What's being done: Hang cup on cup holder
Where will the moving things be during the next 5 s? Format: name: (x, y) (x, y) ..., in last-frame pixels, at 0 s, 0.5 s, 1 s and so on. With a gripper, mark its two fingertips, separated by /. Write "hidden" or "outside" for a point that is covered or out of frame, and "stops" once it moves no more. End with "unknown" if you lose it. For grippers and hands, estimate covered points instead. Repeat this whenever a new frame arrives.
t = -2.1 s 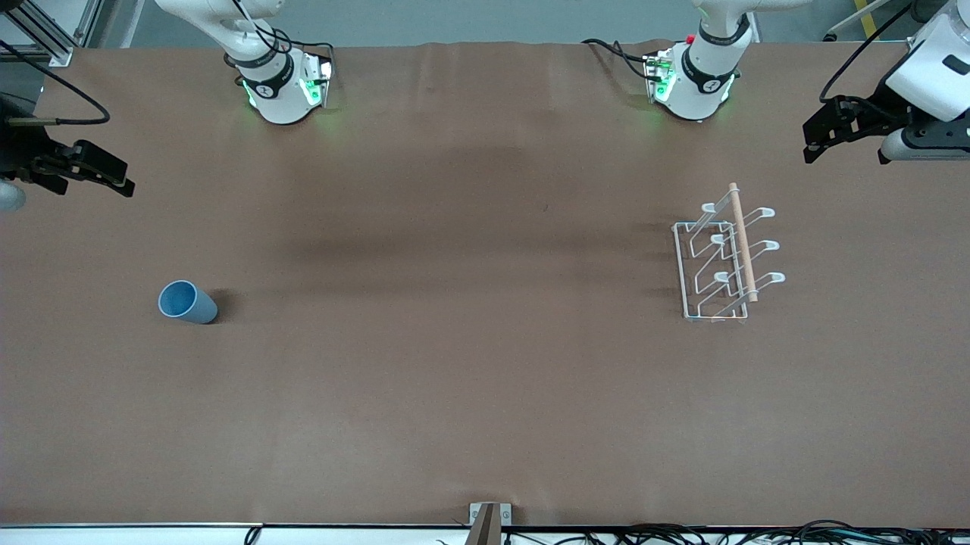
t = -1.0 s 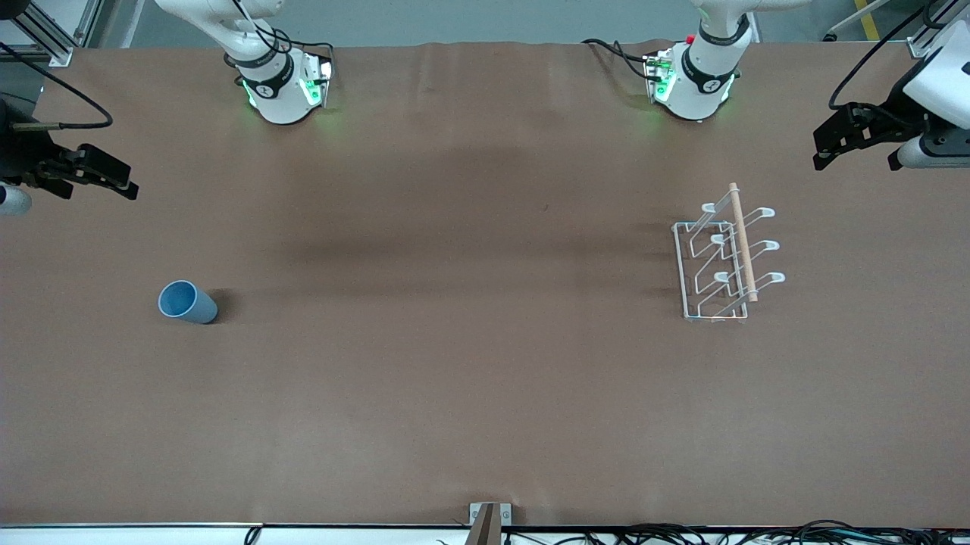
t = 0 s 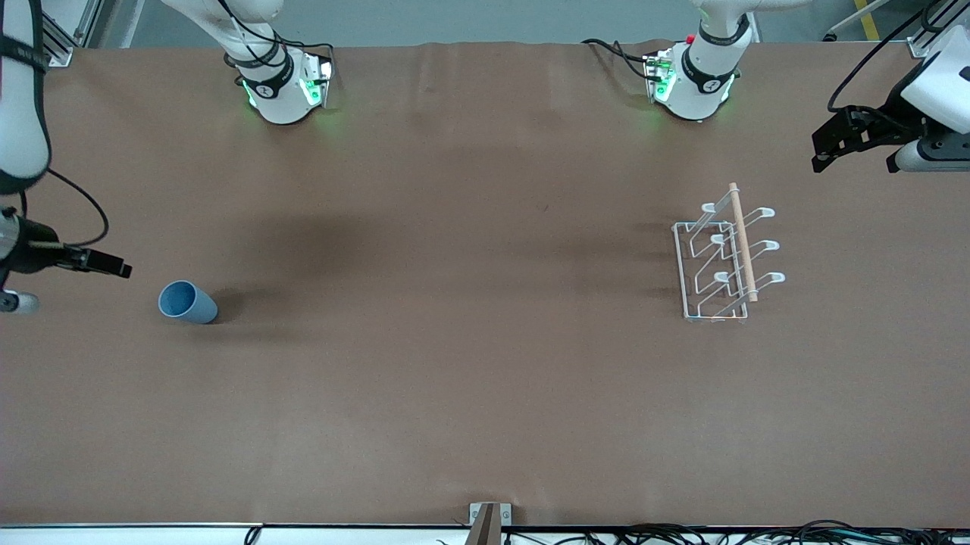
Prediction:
blue cup: (188, 303) (188, 303) (188, 303) (190, 299) (207, 285) (272, 272) (347, 264) (420, 256) (426, 245) (427, 236) (424, 229)
robot's left gripper: (818, 167)/(887, 167) (818, 166)/(888, 166) (817, 167)/(886, 167) (817, 167)/(887, 167) (818, 168)/(887, 167) (815, 167)/(884, 168) (661, 150)/(721, 172) (483, 142)/(532, 181) (414, 173)/(450, 215) (418, 191)/(440, 235) (427, 208)/(440, 250)
robot's right gripper: (80, 265)/(126, 272) (117, 294)/(156, 299) (143, 299)/(177, 302) (167, 298)/(173, 298) (184, 280)/(186, 280) (256, 272)/(256, 272) (366, 265)/(366, 264) (410, 254)/(411, 254) (417, 242)/(417, 242) (419, 235)/(419, 235) (418, 227)/(418, 227)

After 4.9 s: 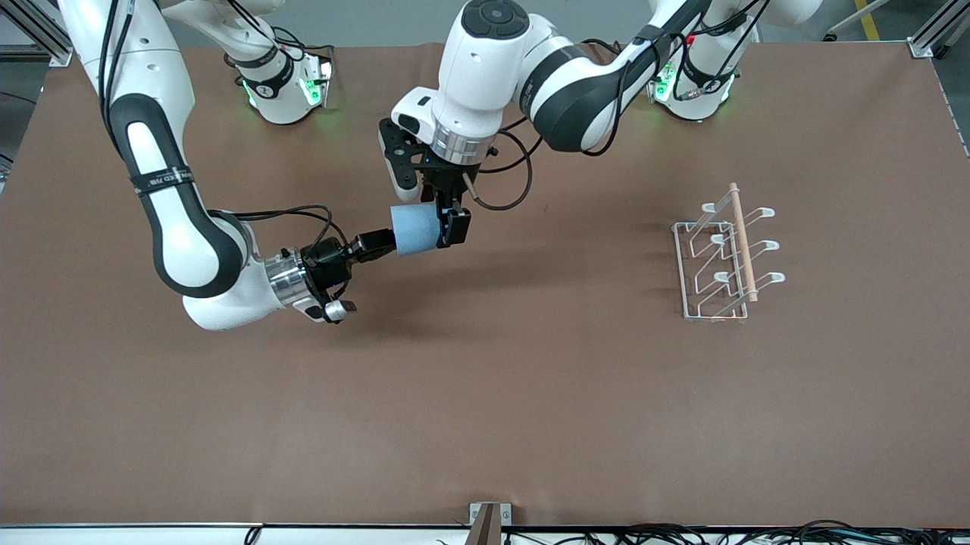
blue cup: (424, 229) (424, 229) (467, 230) (571, 248) (670, 266) (712, 274) (721, 275) (720, 275) (711, 282) stops
robot's left gripper: (425, 203)/(441, 245) (432, 223)/(440, 254) (475, 222)/(483, 253) (601, 230)/(615, 259) (693, 250)/(702, 281) (738, 257)/(739, 293) (754, 257)/(756, 292) (751, 255)/(754, 288) (734, 253)/(741, 292) (696, 244)/(732, 274) (712, 237)/(771, 255)
robot's right gripper: (418, 228)/(418, 228) (419, 228)/(419, 228) (417, 232)/(416, 228) (346, 260)/(364, 248) (227, 265)/(263, 251) (96, 231)/(145, 218) (51, 203)/(113, 191) (61, 202)/(123, 193) (64, 201)/(125, 196) (65, 190)/(125, 189) (59, 190)/(120, 189)

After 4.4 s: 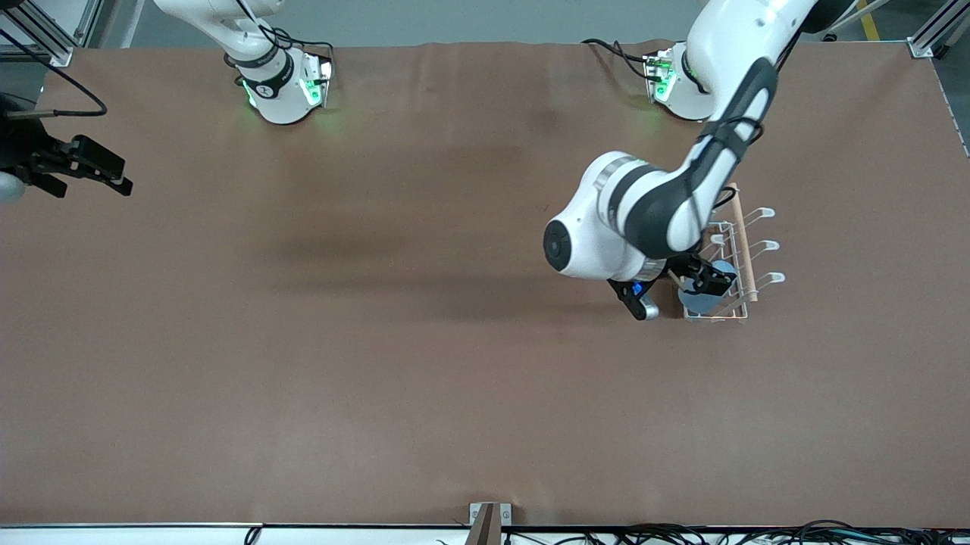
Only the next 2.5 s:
robot's left gripper: (701, 245)/(733, 277) (702, 239)/(759, 258) (777, 219)/(847, 237) (798, 191)/(871, 205) (819, 165)/(891, 173) (788, 156)/(855, 159)

